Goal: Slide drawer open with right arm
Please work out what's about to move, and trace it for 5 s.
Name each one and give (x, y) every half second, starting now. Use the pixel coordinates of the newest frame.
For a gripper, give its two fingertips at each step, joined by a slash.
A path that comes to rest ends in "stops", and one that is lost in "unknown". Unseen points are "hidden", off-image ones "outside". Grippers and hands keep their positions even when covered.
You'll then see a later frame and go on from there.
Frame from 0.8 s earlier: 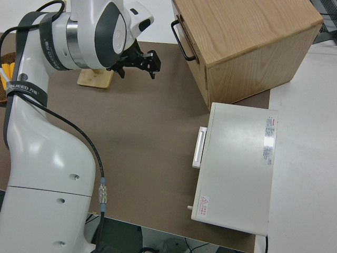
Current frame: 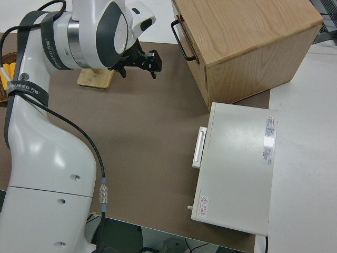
wooden drawer with black handle: (222, 35) (222, 35) (222, 35) (222, 35) (222, 35) (222, 35) (222, 35) (220, 36) (209, 40) (195, 45) (171, 54)
green packet: hidden hidden hidden hidden hidden hidden hidden hidden hidden (179, 61) (153, 71)
black robot gripper: (154, 79)/(124, 77) (164, 72)/(135, 75) (169, 57)/(144, 67) (167, 33)/(151, 52) (170, 30)/(164, 50) (174, 28)/(176, 48) (179, 34)/(181, 44) (181, 39)/(182, 43) (170, 43)/(171, 47) (154, 49)/(155, 53) (129, 59)/(130, 63)

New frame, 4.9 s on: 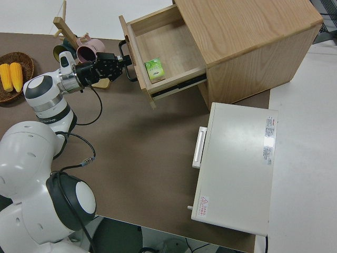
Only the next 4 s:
wooden drawer with black handle: (173, 53) (162, 57) (158, 59) stops
green packet: (155, 70) (144, 74) (140, 77) stops
black robot gripper: (130, 59)/(131, 62) (119, 63)/(120, 67) (114, 62)/(117, 69) (108, 62)/(111, 72) (99, 65)/(101, 77) (91, 68)/(91, 83) (92, 72)/(84, 83) (101, 75)/(83, 80) (131, 74)/(103, 73)

